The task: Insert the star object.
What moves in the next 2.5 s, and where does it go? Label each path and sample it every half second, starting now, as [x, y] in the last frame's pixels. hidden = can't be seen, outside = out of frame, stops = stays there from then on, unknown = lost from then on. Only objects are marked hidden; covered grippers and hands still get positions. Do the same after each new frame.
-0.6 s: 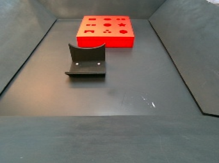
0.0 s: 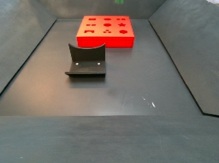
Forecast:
green star peg: [119, 2] [117, 6] [119, 8] [122, 11] [121, 12] [121, 13]

